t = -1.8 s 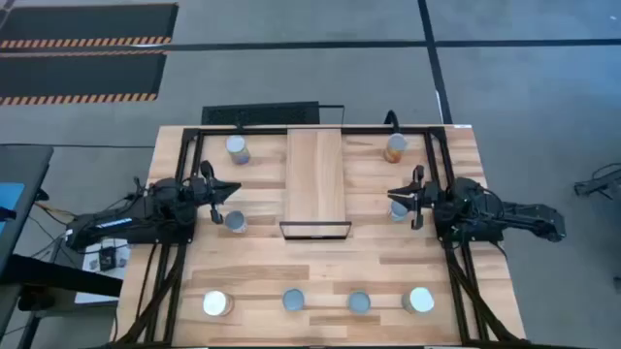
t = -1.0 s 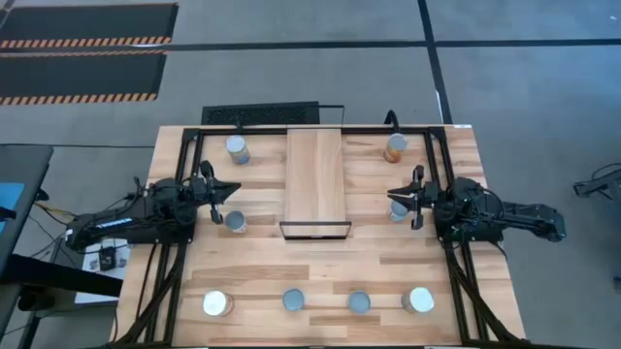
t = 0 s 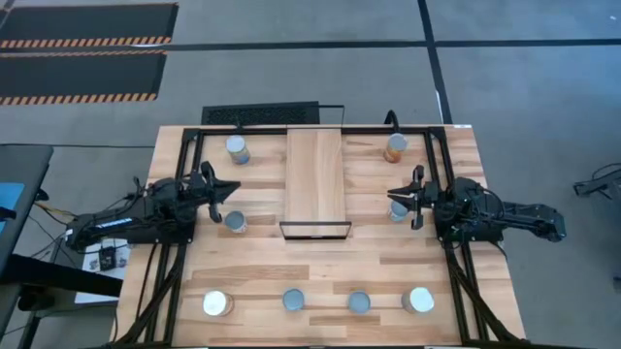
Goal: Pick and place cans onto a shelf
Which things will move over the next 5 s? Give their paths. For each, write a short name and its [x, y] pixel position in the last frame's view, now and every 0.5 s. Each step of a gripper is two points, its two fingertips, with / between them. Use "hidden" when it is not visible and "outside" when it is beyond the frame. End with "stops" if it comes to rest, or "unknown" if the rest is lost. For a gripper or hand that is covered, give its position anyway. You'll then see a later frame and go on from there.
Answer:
blue and tan can: [238, 149] [238, 149] [238, 149] [238, 149] [237, 149] [242, 150] [266, 148] [294, 142] [298, 140] stops
robot's left gripper: [241, 184]/[241, 184] [242, 176]/[242, 176] [242, 157]/[242, 157] [241, 149]/[245, 154] [236, 146]/[238, 149] [240, 150]/[240, 150] [271, 144]/[271, 144] [297, 138]/[297, 138] [301, 136]/[301, 136] stops

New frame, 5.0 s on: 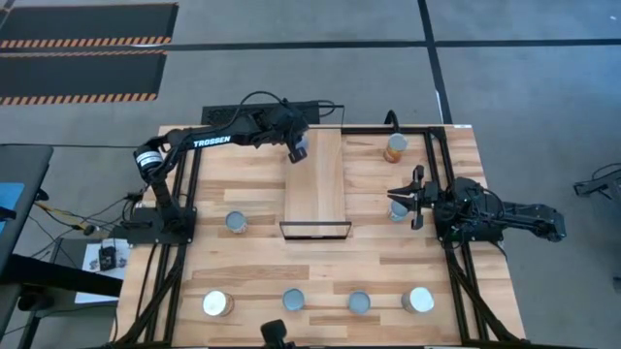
robot's left gripper: [301, 135]/[301, 135] [301, 136]/[302, 137] [302, 132]/[303, 134] [301, 142]/[301, 142] [280, 153]/[280, 153] [270, 156]/[270, 156] [264, 155]/[264, 155] [263, 158]/[263, 158] stops
robot's right gripper: [387, 196]/[388, 191] [387, 196]/[388, 191] [387, 196]/[388, 191] [387, 196]/[388, 191] [387, 196]/[388, 191] [387, 196]/[388, 191] [388, 196]/[388, 191] [389, 178]/[389, 178] [391, 162]/[393, 161] [391, 151]/[399, 144] [392, 149]/[398, 144]

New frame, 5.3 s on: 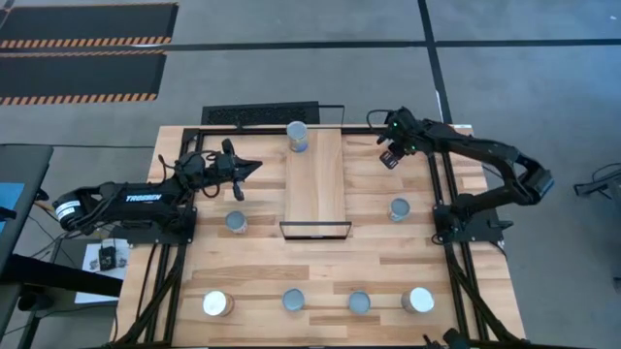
orange can: [395, 148] [393, 149] [387, 154] [382, 157] [379, 158] [377, 160] [377, 158] [370, 155] [331, 153] [307, 159] [301, 160]
robot's right gripper: [392, 149]/[396, 144] [387, 150]/[388, 149] [381, 162]/[382, 161] [374, 160]/[374, 159] [372, 163]/[374, 160] [380, 164]/[381, 157] [380, 163]/[381, 159] [374, 156]/[374, 155] [337, 155]/[337, 155] [309, 160]/[309, 160] [303, 163]/[303, 163]

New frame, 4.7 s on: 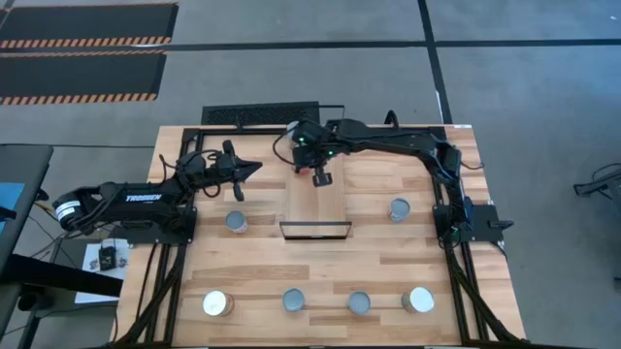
robot's right gripper: [306, 163]/[306, 162] [303, 163]/[303, 163] [301, 160]/[301, 159] [302, 159]/[302, 158] [302, 161]/[302, 160] [300, 164]/[300, 162] [299, 163]/[298, 159] [299, 162]/[298, 156] [309, 166]/[309, 165] [315, 159]/[315, 159] [347, 163]/[347, 163]

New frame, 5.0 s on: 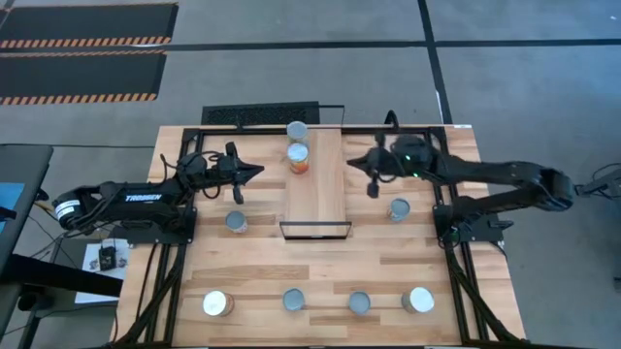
small light blue can: [399, 209] [399, 209] [399, 209] [399, 209] [399, 209] hidden [350, 178] [316, 180] [303, 183] stops
robot's right gripper: [347, 163]/[347, 163] [376, 193]/[376, 193] [397, 211]/[401, 204] [401, 217]/[405, 209] [403, 215]/[404, 213] [387, 203]/[387, 203] [348, 181]/[348, 180] [322, 187]/[322, 187] [309, 189]/[309, 188] [307, 189]/[306, 187] [307, 189]/[305, 185]

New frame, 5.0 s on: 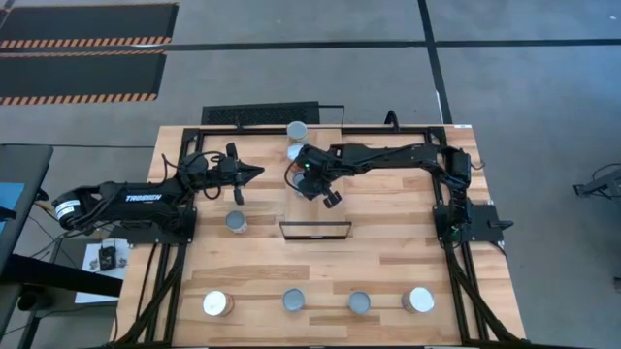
small white and purple can: [236, 222] [236, 222] [236, 222] [236, 222] [236, 222] [236, 222] [236, 222] [236, 222] [236, 222] [235, 222] [251, 214]
robot's left gripper: [264, 169]/[264, 169] [264, 169]/[264, 169] [264, 170]/[264, 170] [270, 180]/[270, 180] [273, 194]/[273, 194] [251, 214]/[251, 214] [229, 215]/[229, 219] [220, 220]/[220, 220] [233, 223]/[234, 230] [236, 226]/[237, 232] [256, 216]/[256, 216]
robot's right gripper: [307, 189]/[305, 185] [305, 185]/[301, 179] [317, 176]/[316, 175] [348, 168]/[348, 167] [369, 162]/[370, 161] stops

